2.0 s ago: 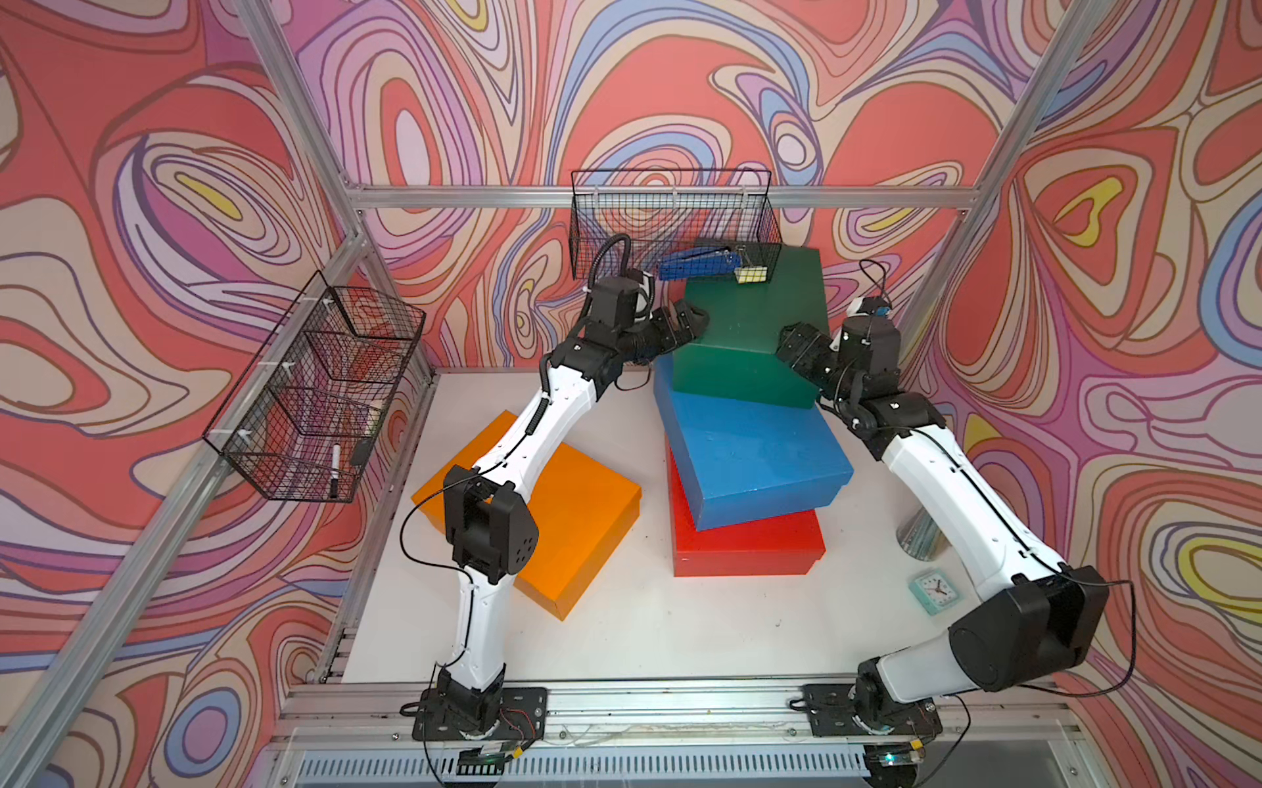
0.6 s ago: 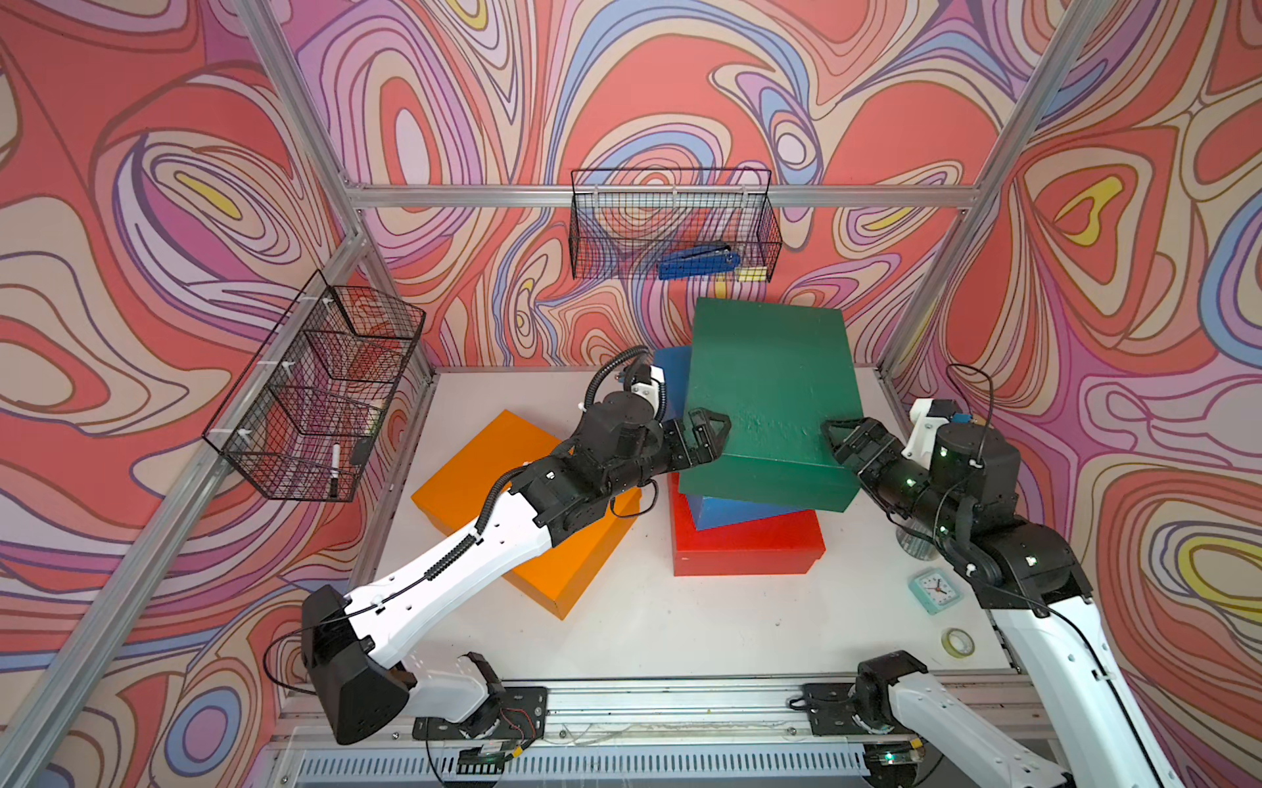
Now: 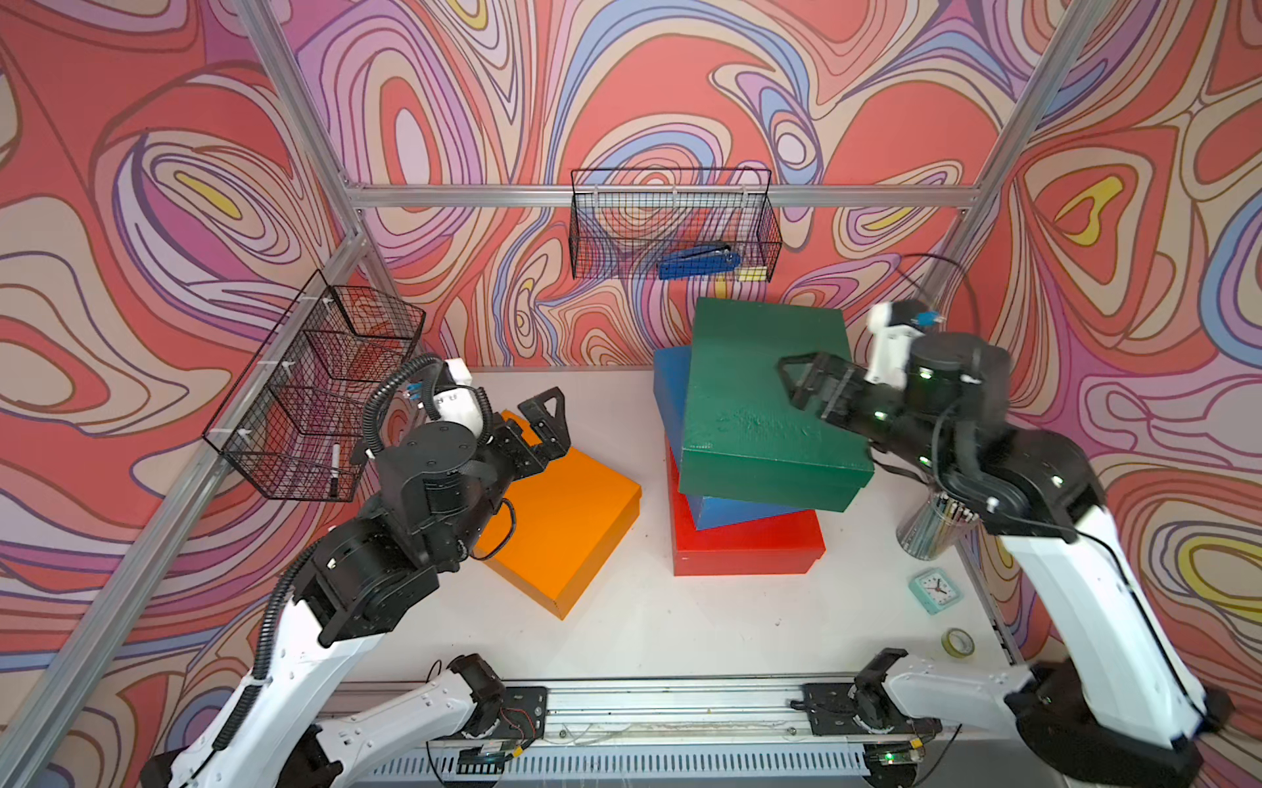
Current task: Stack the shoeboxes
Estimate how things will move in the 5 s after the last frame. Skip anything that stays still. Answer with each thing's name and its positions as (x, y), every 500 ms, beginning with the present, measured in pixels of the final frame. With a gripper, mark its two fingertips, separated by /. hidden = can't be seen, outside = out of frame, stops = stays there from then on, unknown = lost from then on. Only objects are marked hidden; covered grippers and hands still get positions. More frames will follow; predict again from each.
orange shoebox: (529, 510) (529, 510) (529, 510) (528, 511) (527, 525) (521, 531) (517, 530) (517, 500) (539, 421) (585, 364) (665, 331)
robot's left gripper: (506, 415)/(564, 392) (459, 465)/(517, 433) (470, 554)/(509, 508) (472, 565)/(504, 517) (468, 566)/(494, 517) (462, 560)/(488, 513) (455, 557)/(482, 508) (450, 517)/(479, 469) (458, 439)/(493, 392) (500, 378)/(547, 337) (557, 302)/(613, 261)
robot's right gripper: (776, 362)/(826, 382) (527, 434)/(585, 414) (559, 487)/(607, 474) (569, 469)/(615, 461) (559, 509)/(604, 503) (553, 522)/(595, 520) (551, 524)/(583, 522) (554, 494)/(584, 492) (577, 432)/(609, 430) (629, 402)/(666, 399) (696, 402)/(733, 400)

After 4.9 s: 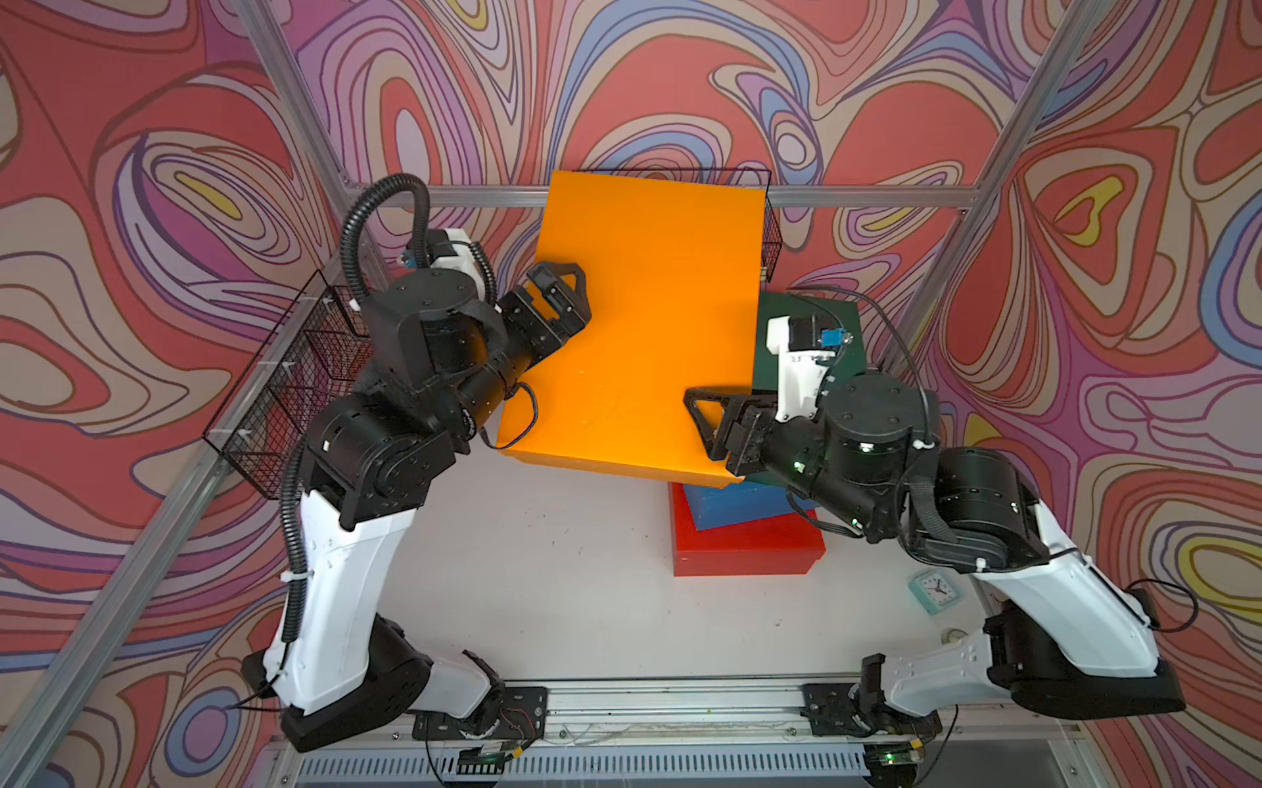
orange shoebox: (637, 329) (779, 339) (810, 351) (773, 351) (763, 351) (781, 341) (801, 339) stops
green shoebox: (783, 392) (783, 392) (791, 392) (803, 388) (807, 388) (808, 388) (808, 388) (808, 388) (808, 388) (806, 387) (789, 382)
robot's left gripper: (539, 315)/(593, 274) (659, 312)/(714, 281) (705, 323)/(757, 291) (683, 321)/(737, 291) (678, 303)/(730, 271) (690, 296)/(741, 262) (699, 319)/(746, 286) (693, 317)/(738, 283) (671, 328)/(713, 294) (623, 322)/(662, 284) (620, 348)/(656, 313)
robot's right gripper: (680, 400)/(717, 398) (778, 374)/(809, 378) (841, 365)/(860, 375) (833, 353)/(859, 369) (833, 349)/(861, 367) (849, 324)/(881, 352) (878, 315)/(906, 347) (892, 316)/(919, 349) (964, 371)/(967, 374) (930, 406)/(931, 407) (900, 383)/(901, 383)

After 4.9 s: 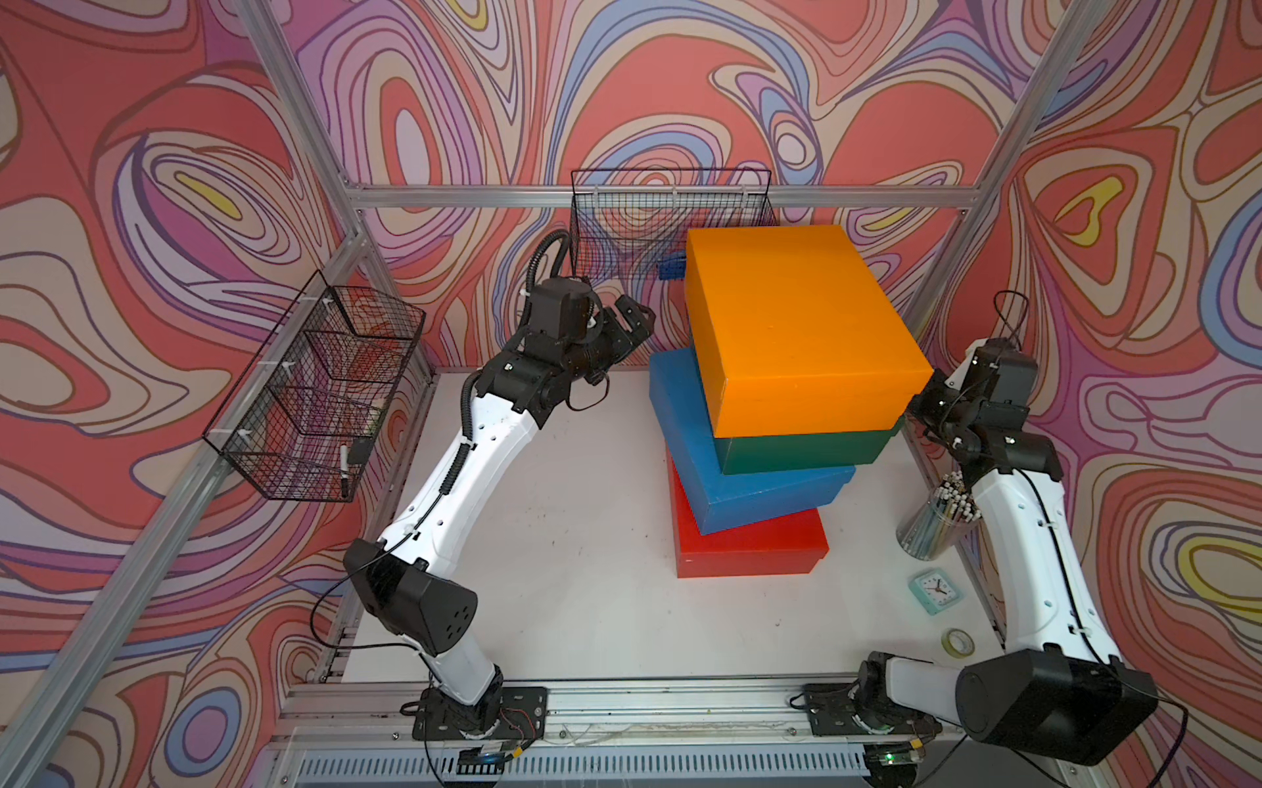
orange shoebox: (799, 335) (781, 337) (779, 338) (772, 343) (767, 351) (764, 351) (758, 352) (739, 357) (713, 367) (688, 377) (685, 378)
green shoebox: (791, 382) (775, 380) (773, 381) (766, 386) (761, 400) (759, 400) (750, 401) (731, 405) (709, 411) (687, 417) (684, 418)
blue shoebox: (749, 439) (749, 439) (748, 439) (747, 441) (751, 445) (750, 445) (742, 445) (724, 449) (705, 459) (685, 468) (682, 469)
red shoebox: (745, 500) (745, 500) (745, 500) (745, 500) (745, 500) (744, 500) (738, 499) (722, 502) (703, 508) (683, 515) (680, 516)
robot's left gripper: (617, 349)/(653, 314) (633, 357)/(668, 323) (595, 426)/(627, 392) (629, 440)/(659, 409) (634, 478)/(668, 449) (626, 494)/(662, 465) (620, 491)/(652, 461) (609, 498)/(637, 466) (574, 541)/(604, 506) (542, 527)/(573, 491) (564, 552)/(599, 520)
robot's right gripper: (908, 385)/(909, 385) (875, 400)/(876, 401) (863, 442)/(864, 443) (830, 451)/(831, 452) (824, 473)/(825, 474) (828, 482)/(829, 483) (807, 471)/(808, 472) (773, 469)/(774, 469) (741, 477)/(742, 477) (764, 479)/(765, 480) (761, 480)/(761, 481)

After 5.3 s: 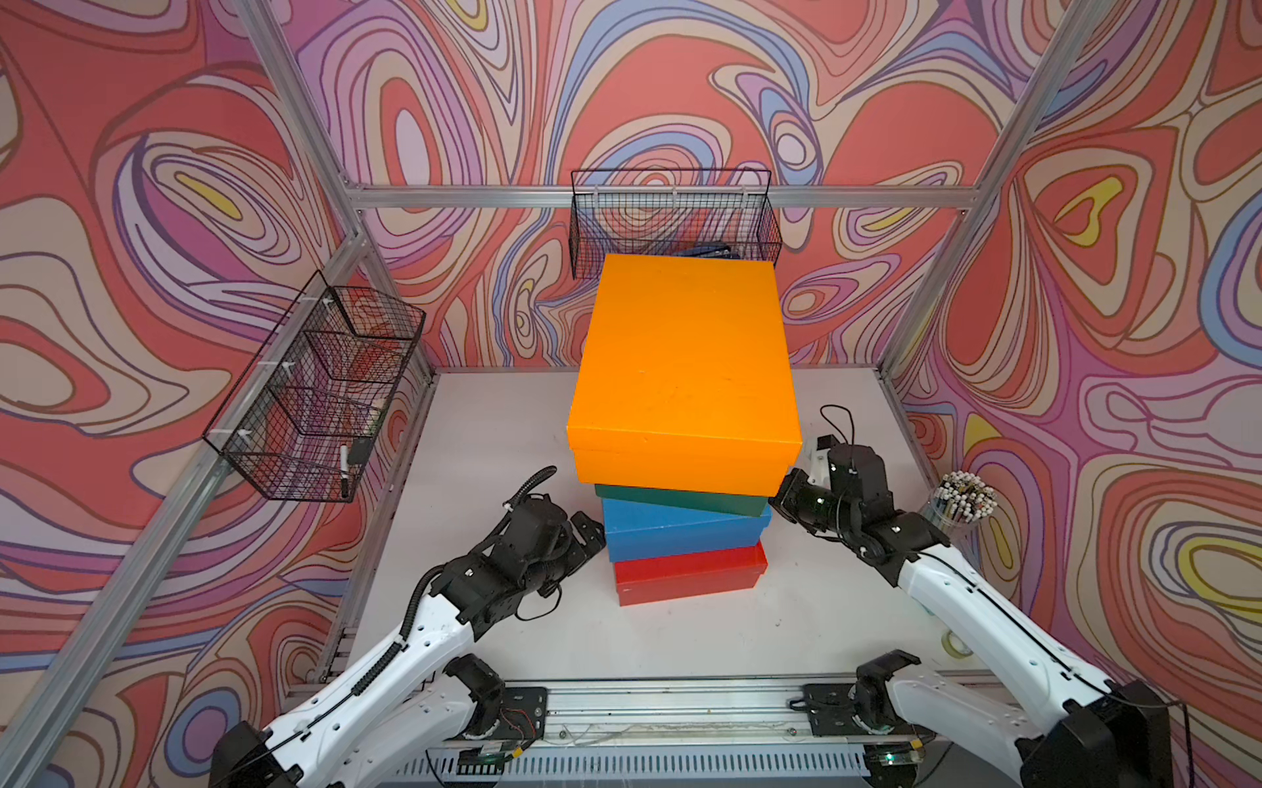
orange shoebox: (686, 378) (696, 382) (702, 384) (701, 381) (700, 380) (701, 395) (702, 400) (710, 398) (721, 386) (716, 372) (710, 374)
robot's left gripper: (567, 562)/(603, 529) (574, 572)/(613, 541) (544, 570)/(586, 539) (523, 502)/(570, 470) (568, 496)/(612, 468) (565, 516)/(608, 488) (565, 523)/(607, 494) (518, 465)/(566, 434) (558, 413)/(614, 388) (555, 406)/(607, 379) (541, 415)/(591, 384)
robot's right gripper: (759, 487)/(760, 488) (767, 497)/(767, 497) (785, 495)/(786, 495) (783, 426)/(784, 427) (773, 414)/(774, 414) (769, 428)/(770, 428) (770, 431)/(771, 431) (820, 371)/(821, 371) (780, 367)/(781, 368) stops

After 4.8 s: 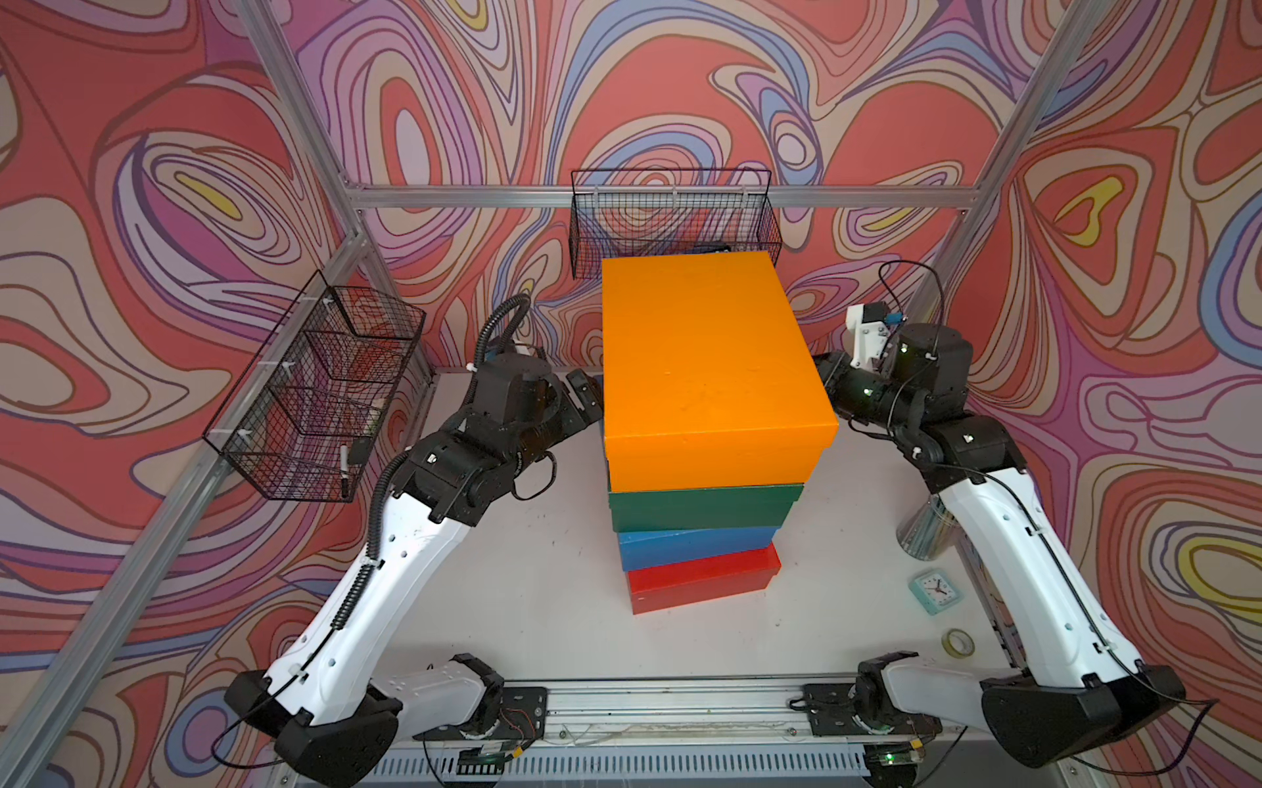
green shoebox: (700, 429) (700, 429) (706, 429) (712, 429) (715, 430) (710, 435) (712, 443) (714, 451) stops
robot's left gripper: (547, 413)/(597, 384) (519, 429)/(567, 397) (541, 488)/(577, 454) (578, 497)/(613, 466) (579, 508)/(615, 476) (577, 521)/(614, 489) (580, 533)/(620, 502) (575, 541)/(616, 511) (571, 540)/(615, 511) (563, 527)/(605, 497) (557, 509)/(599, 477)
robot's right gripper: (784, 364)/(785, 364) (816, 369)/(817, 369) (781, 417)/(782, 418) (757, 452)/(758, 452) (763, 453)/(764, 453) (760, 462)/(761, 463) (763, 470)/(764, 471) (765, 480)/(765, 481) (764, 477)/(764, 477) (768, 483)/(769, 484) (784, 423)/(785, 424)

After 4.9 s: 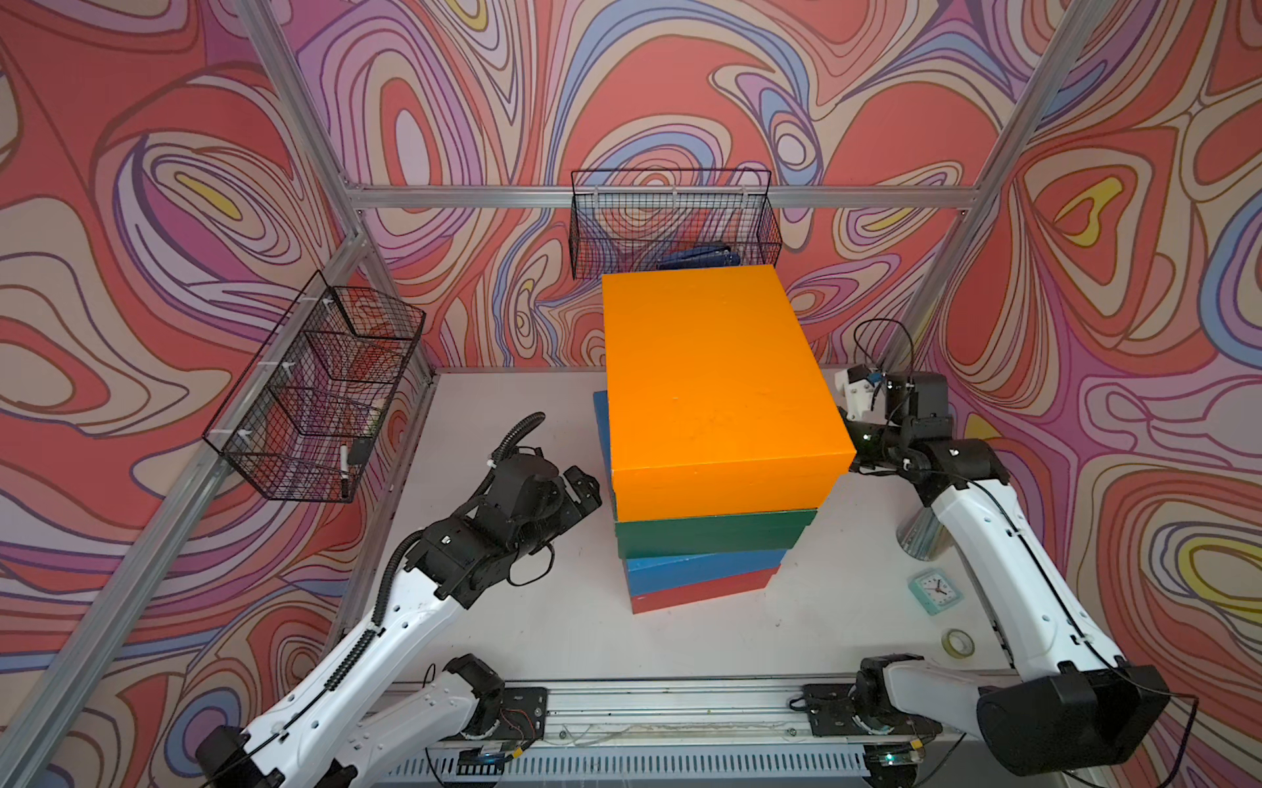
robot's left gripper: (553, 514)/(596, 482) (574, 521)/(621, 494) (563, 502)/(612, 475) (560, 496)/(610, 469) (557, 496)/(607, 469) (497, 483)/(552, 458) (471, 487)/(525, 480) stops
robot's right gripper: (789, 431)/(790, 432) (764, 418)/(764, 418) (767, 421)/(767, 421) (770, 425)/(771, 425) (769, 428)/(770, 429) (788, 432)/(821, 446) (802, 489)/(851, 497) (814, 458)/(861, 468) (803, 455)/(850, 462) stops

